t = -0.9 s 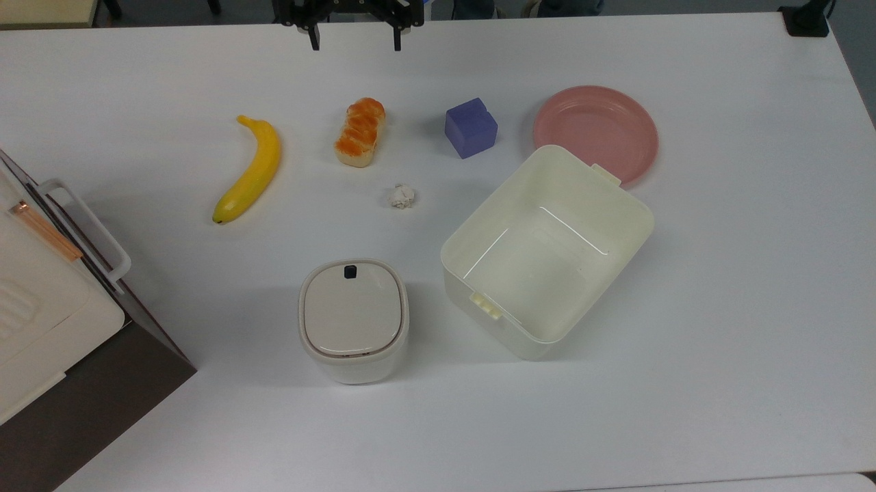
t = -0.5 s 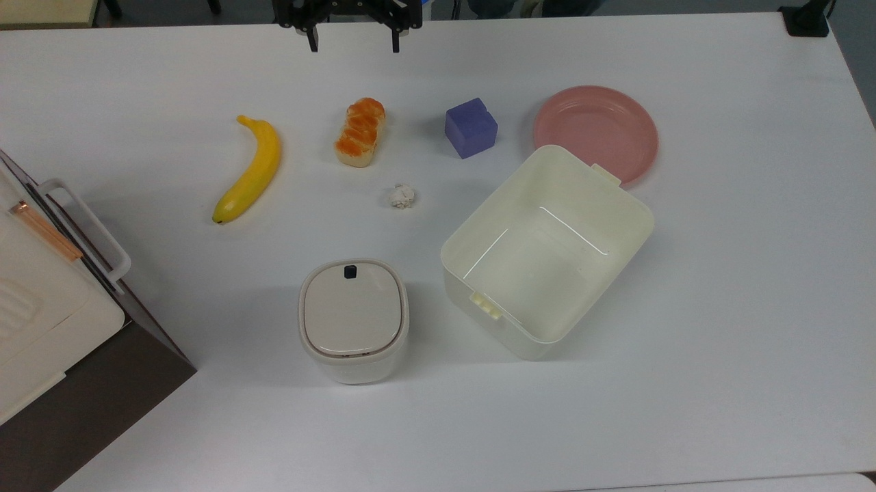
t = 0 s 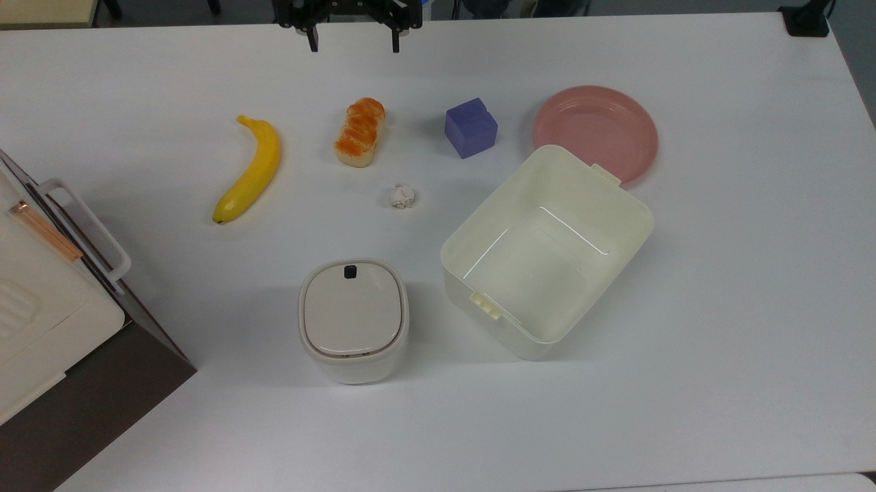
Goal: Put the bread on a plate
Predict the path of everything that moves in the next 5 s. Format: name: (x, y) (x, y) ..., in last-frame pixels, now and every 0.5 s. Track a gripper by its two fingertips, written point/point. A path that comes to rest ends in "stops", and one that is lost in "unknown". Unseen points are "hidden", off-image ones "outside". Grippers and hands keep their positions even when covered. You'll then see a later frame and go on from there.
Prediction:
gripper: (318, 45)/(393, 46) (321, 47)/(395, 47) (323, 50)/(397, 49) (343, 64)/(414, 62) (335, 62)/(408, 61) (338, 64)/(410, 63) (354, 107)/(418, 104) (349, 118)/(405, 116) (333, 122)/(386, 127) (337, 129)/(385, 135) (345, 116)/(366, 118)

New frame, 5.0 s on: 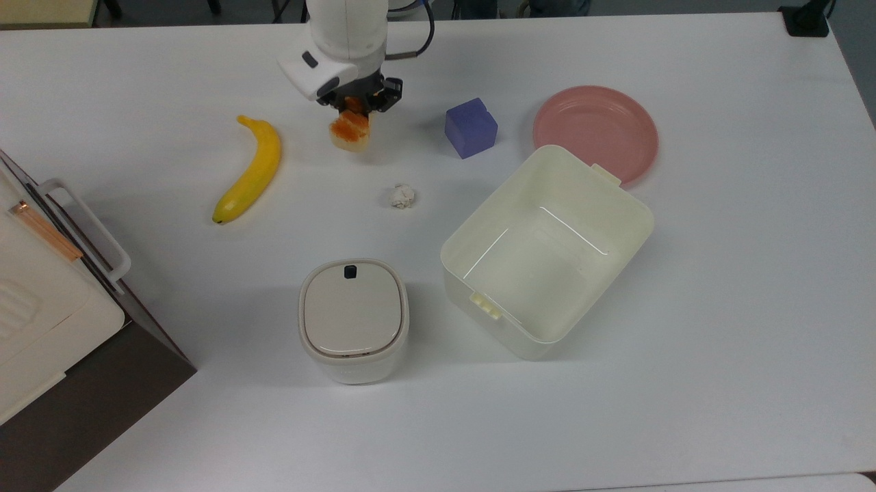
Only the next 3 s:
bread roll: (353, 116) (461, 104) (560, 101) (592, 130) (596, 144) stops
gripper: (345, 115)/(366, 117) (433, 104)/(460, 104) (543, 100)/(572, 98) (580, 121)/(621, 120) (573, 108)/(631, 106) (459, 69)/(526, 68) (386, 78)/(456, 76)

